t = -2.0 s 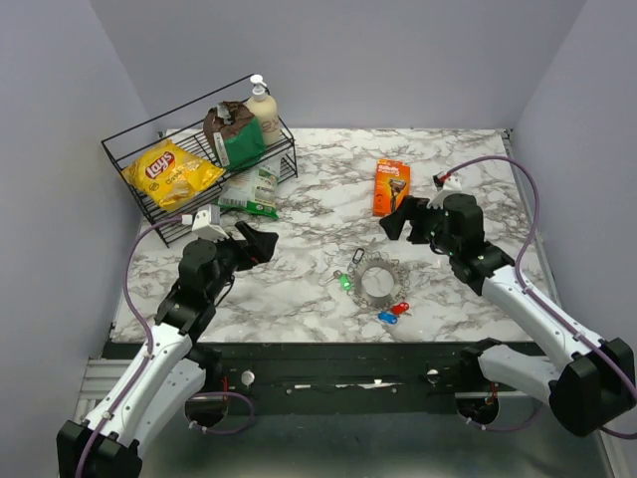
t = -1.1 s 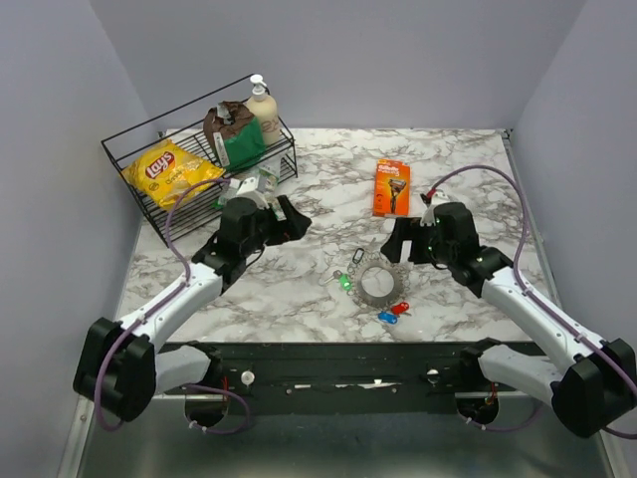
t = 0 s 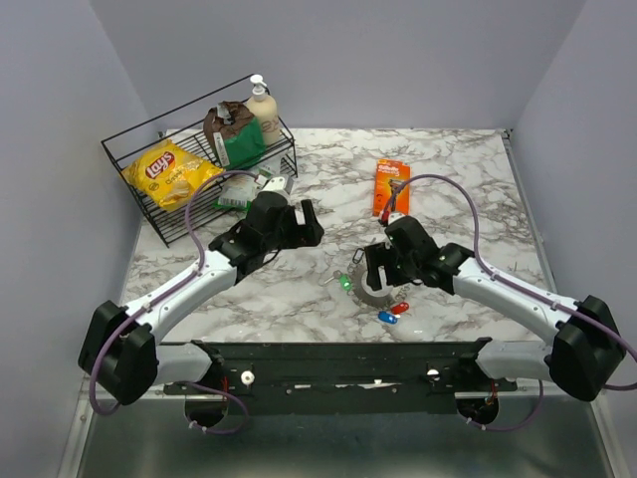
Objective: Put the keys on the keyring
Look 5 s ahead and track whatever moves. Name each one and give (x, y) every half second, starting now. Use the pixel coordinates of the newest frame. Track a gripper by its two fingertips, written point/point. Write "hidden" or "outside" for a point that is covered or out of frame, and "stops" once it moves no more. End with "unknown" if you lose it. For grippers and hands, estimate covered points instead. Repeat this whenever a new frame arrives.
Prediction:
metal keyring disc: (377, 282) (377, 282) (377, 282) (377, 282) (377, 282) (376, 282) (364, 288) (349, 282) (337, 276) stops
key with green tag: (341, 281) (341, 281) (341, 281) (341, 281) (341, 281) (340, 281) (324, 288) (311, 281) (300, 271) stops
key with blue tag: (387, 318) (387, 318) (387, 318) (387, 318) (387, 318) (387, 318) (388, 319) (374, 315) (357, 311) stops
key with red tag: (400, 309) (400, 309) (400, 309) (400, 309) (400, 309) (400, 309) (399, 309) (384, 305) (367, 300) stops
robot's left gripper: (292, 231)/(322, 230) (287, 228)/(316, 227) (286, 226)/(315, 226) (286, 226)/(315, 226) (286, 227)/(315, 227) (287, 229)/(316, 229) (287, 229)/(316, 229) (281, 226)/(311, 226) stops
robot's right gripper: (369, 280)/(396, 273) (371, 282)/(395, 275) (376, 283)/(395, 278) (381, 288)/(390, 286) (381, 294)/(388, 292) (383, 301)/(388, 300) (386, 302)/(386, 302) (371, 289)/(371, 289) (354, 285)/(354, 285) (352, 276)/(360, 273) (348, 268)/(375, 259)

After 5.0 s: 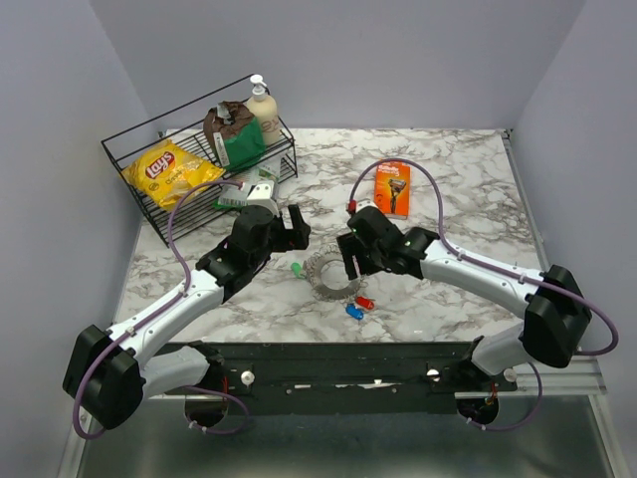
robot's left gripper: (278, 227)/(308, 227) (279, 228)/(309, 228) (286, 232)/(316, 234) (295, 234)/(323, 236) (296, 239)/(324, 241) (302, 245)/(330, 248) (318, 259)/(343, 264) (318, 261)/(342, 267) (315, 255)/(339, 260) stops
robot's right gripper: (348, 268)/(374, 259) (359, 267)/(387, 262) (353, 269)/(380, 265) (352, 275)/(378, 270) (350, 278)/(376, 274) (349, 282)/(371, 278) (350, 283)/(368, 280) (342, 295)/(356, 291) (346, 293)/(356, 290) (357, 281)/(366, 279) (372, 264)/(382, 263)

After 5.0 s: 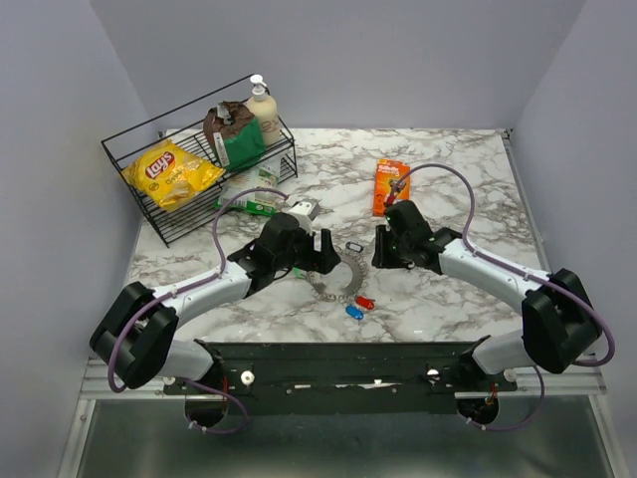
robot's left gripper: (316, 251)/(339, 258) (319, 248)/(342, 255) (322, 247)/(340, 250) (307, 245)/(327, 248) (293, 261)/(315, 263) (291, 283)/(311, 284) (305, 289)/(321, 291) (321, 302)/(332, 304) (328, 299)/(338, 300) (329, 296)/(339, 297) (324, 294)/(334, 296)
robot's right gripper: (373, 263)/(382, 262) (366, 263)/(376, 263) (365, 263)/(374, 262) (361, 268)/(371, 267) (337, 280)/(349, 274) (332, 287)/(343, 279) (324, 292)/(333, 284) (329, 286)/(340, 281) (342, 270)/(354, 266) stops

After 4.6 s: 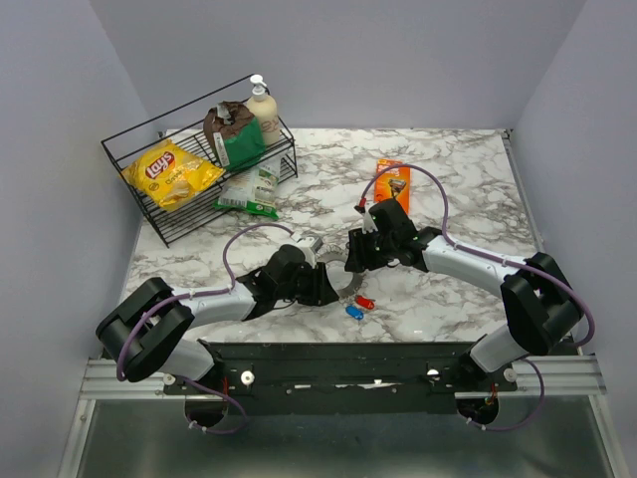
key with blue tag: (354, 312) (353, 311) (352, 311) (350, 310) (350, 310) (350, 310) (348, 309) (348, 309) (348, 306) (347, 298) (341, 289)
robot's left gripper: (329, 295)/(338, 297) (324, 294)/(334, 296) (324, 294)/(335, 296) (327, 291)/(338, 294) (331, 288)/(339, 291) (331, 291)/(338, 293) (333, 295)/(333, 295) (336, 292)/(336, 292) (340, 285)/(340, 285) (339, 280)/(339, 280) (335, 275)/(335, 275)
robot's right gripper: (345, 268)/(358, 265) (345, 268)/(358, 265) (345, 268)/(358, 265) (344, 273)/(355, 268) (342, 283)/(345, 282) (342, 281)/(345, 280) (343, 277)/(346, 276) (343, 271)/(347, 270) (344, 267)/(348, 265) (346, 266)/(352, 263) (344, 268)/(357, 259)

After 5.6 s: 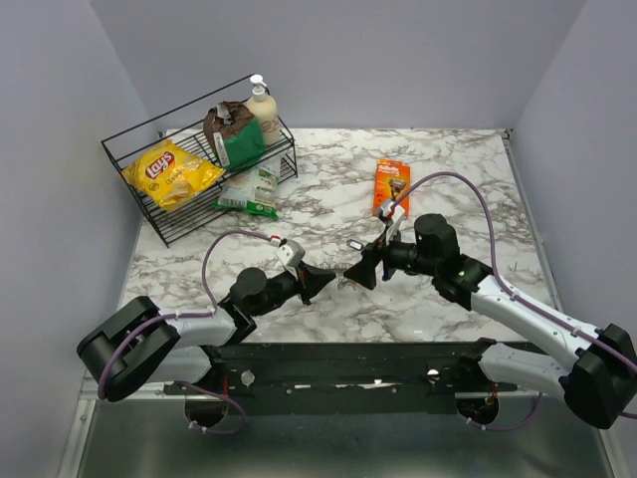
key with blue tag: (339, 283) (340, 289) (340, 296) (339, 299) (334, 298) (329, 297) stops
robot's left gripper: (336, 273)/(336, 273) (340, 276)/(340, 276) (339, 291)/(339, 291) (338, 302)/(338, 302) (328, 306)/(328, 306) (320, 297)/(329, 306) (312, 283)/(325, 291) (312, 301)/(322, 303) (314, 304)/(324, 305) (320, 307)/(329, 308) (325, 309)/(328, 309)
robot's right gripper: (344, 272)/(360, 253) (345, 276)/(361, 257) (347, 284)/(363, 266) (348, 293)/(363, 276) stops

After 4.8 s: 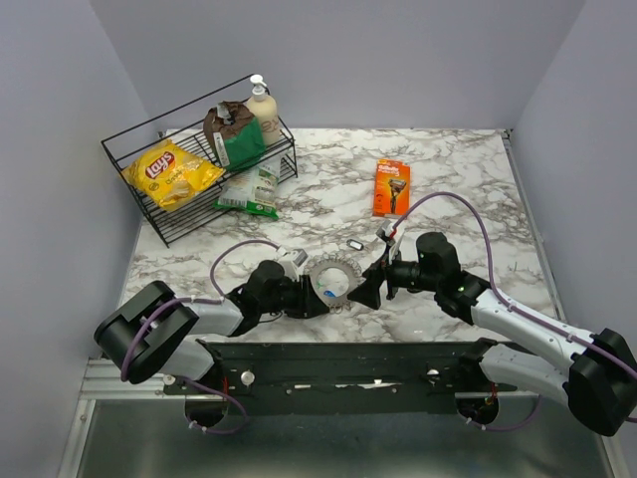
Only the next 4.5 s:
metal keyring disc: (332, 283) (333, 281) (334, 273) (331, 275) (324, 286) (324, 294) (326, 300) (330, 309) (331, 303) (336, 296)
key with green tag: (314, 286) (314, 286) hidden hidden hidden hidden hidden (301, 308) (302, 301) hidden
key with blue tag: (329, 295) (329, 295) (331, 302) (326, 298) (325, 308) (329, 312) (333, 313) (336, 314) (336, 313) (333, 302)
key with red tag: hidden hidden hidden (347, 293) (339, 304) (340, 309) (344, 312) (348, 320) (347, 314) (343, 310)
robot's left gripper: (322, 307)/(329, 308) (327, 308)/(327, 308) (327, 297)/(327, 297) (325, 289)/(325, 289) (316, 296)/(316, 296) (323, 299)/(323, 299) (329, 294)/(329, 294) (330, 293)/(330, 293) (329, 293)/(329, 293) (329, 261)/(337, 275)
robot's right gripper: (348, 294)/(361, 275) (348, 294)/(361, 275) (348, 294)/(361, 275) (348, 295)/(361, 275) (343, 301)/(347, 280) (335, 292)/(335, 275) (332, 294)/(332, 281) (330, 291)/(330, 285) (330, 290)/(330, 290) (336, 276)/(336, 276)

